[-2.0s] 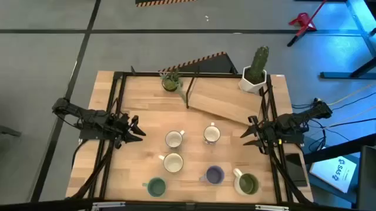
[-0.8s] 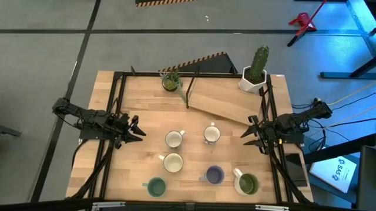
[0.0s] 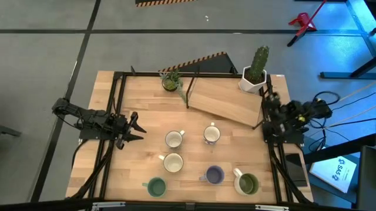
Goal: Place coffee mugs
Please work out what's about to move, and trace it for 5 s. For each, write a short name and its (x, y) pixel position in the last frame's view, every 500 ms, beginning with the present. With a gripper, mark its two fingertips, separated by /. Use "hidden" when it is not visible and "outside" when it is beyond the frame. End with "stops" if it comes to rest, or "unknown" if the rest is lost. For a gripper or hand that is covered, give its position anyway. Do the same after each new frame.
white mug with green interior: (246, 183) (246, 183) (246, 183) (246, 183) (246, 183) (246, 183) (246, 183) (244, 178) (250, 145) (224, 103) (213, 90)
robot's left gripper: (146, 133)/(143, 138) (146, 133)/(144, 138) (146, 131)/(143, 137) (141, 110)/(140, 114) (134, 100)/(133, 104) (137, 99)/(137, 103) stops
robot's right gripper: (268, 108)/(265, 102) (250, 105)/(251, 97) (233, 116)/(233, 109) (239, 148)/(239, 144) (255, 172)/(255, 167) (249, 174)/(250, 168) (247, 178)/(248, 171) (246, 170)/(246, 170) (253, 137)/(253, 136) (228, 95)/(228, 95) (219, 84)/(219, 84)

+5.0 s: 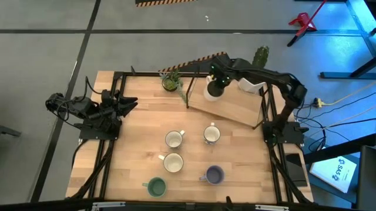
white mug with green interior: (213, 90) (213, 89) (212, 89) (212, 90) (211, 90) (208, 86) stops
robot's right gripper: (219, 84)/(219, 84) (218, 84)/(218, 84) (216, 84)/(218, 81) (218, 78)/(221, 73) (222, 98)/(222, 96) (214, 90)/(214, 90) (212, 89)/(212, 89) (217, 125)/(217, 124) (212, 145)/(210, 137) (214, 145)/(213, 140) (214, 139)/(213, 138)

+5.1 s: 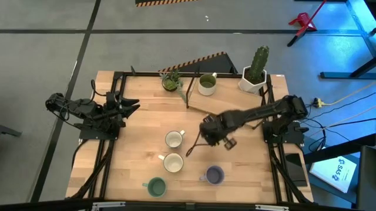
white mug with blue pattern: (212, 128) (207, 101) (203, 100) (201, 98) stops
purple mug: (214, 175) (214, 175) (214, 175) (214, 175) (214, 175) (214, 175) (214, 175) (214, 175) (214, 175) (215, 174) (218, 164)
robot's right gripper: (216, 133)/(215, 133) (214, 106)/(214, 106) (209, 103)/(209, 103) (209, 102)/(208, 102) (210, 102)/(205, 100) (209, 97)/(203, 93) (212, 103)/(209, 96) (214, 147)/(212, 139) (214, 167)/(213, 159) (217, 170)/(216, 162) (218, 164)/(218, 164)

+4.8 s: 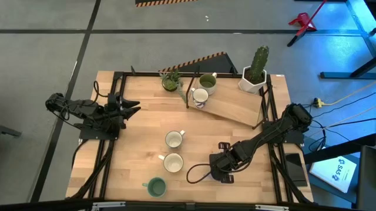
purple mug: (218, 172) (218, 152) (230, 105) (231, 92) stops
robot's right gripper: (219, 167)/(219, 164) (219, 142)/(219, 142) (237, 93)/(237, 93) (236, 90)/(236, 90) (237, 87)/(238, 87) (235, 87)/(236, 87) (234, 87)/(238, 85) (231, 73)/(235, 69) (200, 107)/(201, 100) (175, 131)/(175, 124) (176, 136)/(176, 130)

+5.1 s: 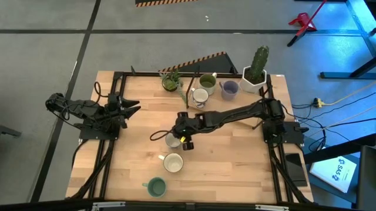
white mug with blue pattern: (174, 139) (181, 139) (209, 129) (239, 118) (247, 108) (249, 101) (251, 98) stops
robot's right gripper: (176, 136)/(175, 130) (180, 134)/(180, 134) (203, 127)/(203, 127) (240, 106)/(240, 106) (248, 103)/(248, 103) (253, 95)/(253, 95) (254, 93)/(255, 92) (254, 92)/(256, 89) (253, 85)/(255, 81) (237, 89)/(239, 85) (193, 128)/(194, 123)

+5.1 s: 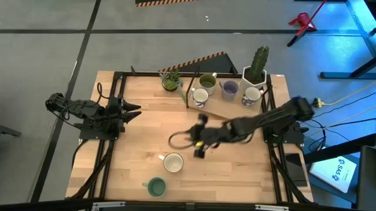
yellow mug with cream interior: (173, 162) (173, 162) (173, 162) (181, 164) (194, 151) (208, 130) (222, 109) (224, 108) (223, 105) stops
robot's right gripper: (185, 137)/(186, 131) (176, 155)/(177, 147) (177, 161)/(177, 153) (184, 156)/(184, 156) (201, 136)/(201, 136) (230, 101)/(230, 101) (227, 99)/(227, 99) (228, 102)/(228, 102) (228, 99)/(228, 99) (225, 98)/(226, 97) (226, 98)/(228, 96)

